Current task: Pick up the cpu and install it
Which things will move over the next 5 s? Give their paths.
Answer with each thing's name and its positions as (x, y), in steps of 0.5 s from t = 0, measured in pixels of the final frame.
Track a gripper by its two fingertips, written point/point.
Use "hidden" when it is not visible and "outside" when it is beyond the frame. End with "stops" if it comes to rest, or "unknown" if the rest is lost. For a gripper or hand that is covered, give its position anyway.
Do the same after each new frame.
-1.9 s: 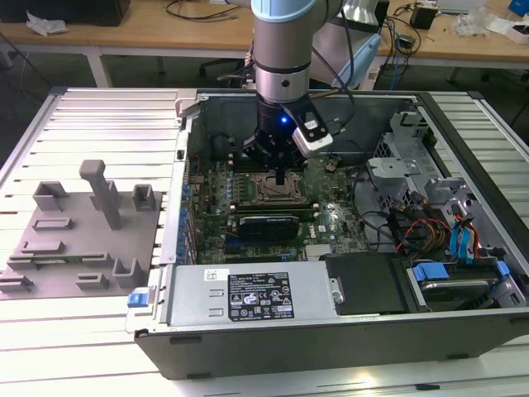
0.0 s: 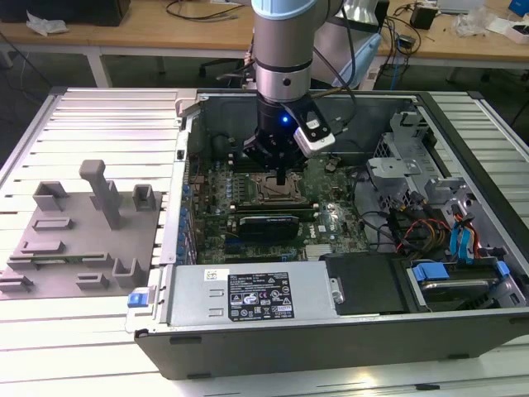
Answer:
gripper: (280, 183)/(280, 183) (281, 182)/(281, 182) (281, 181)/(281, 181) (281, 185)/(281, 185) (282, 188)/(282, 188) (282, 191)/(282, 191) (282, 191)/(282, 191) (282, 192)/(281, 192) (279, 193)/(278, 193) (275, 194)/(275, 194) (271, 195)/(271, 195)

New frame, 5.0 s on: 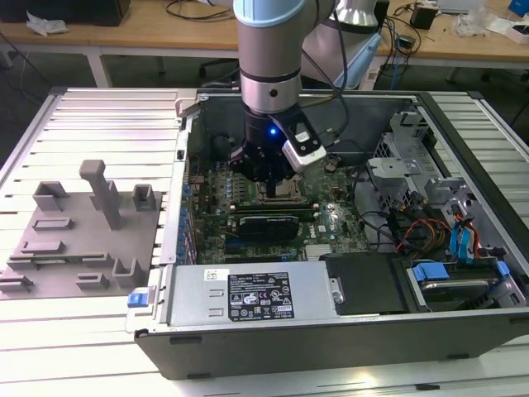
gripper: (271, 195)/(271, 195) (269, 197)/(268, 197) (266, 199)/(266, 199) (261, 200)/(261, 200) (258, 201)/(258, 201) (258, 201)/(257, 201) (257, 201)/(257, 201) (258, 204)/(258, 204) stops

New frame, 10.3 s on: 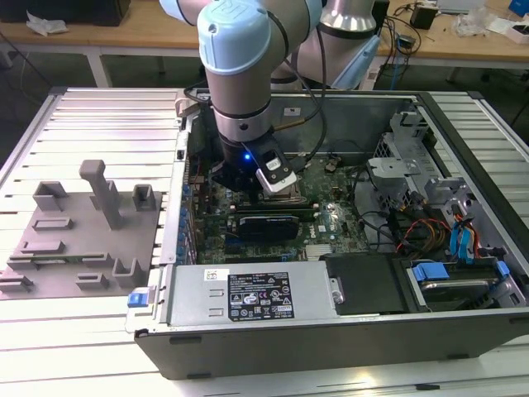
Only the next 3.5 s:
gripper: (254, 201)/(254, 201) (254, 200)/(254, 200) (254, 194)/(254, 194) (255, 187)/(254, 187) (259, 187)/(259, 187) (266, 186)/(266, 186) (276, 186)/(276, 186) (280, 186)/(280, 186)

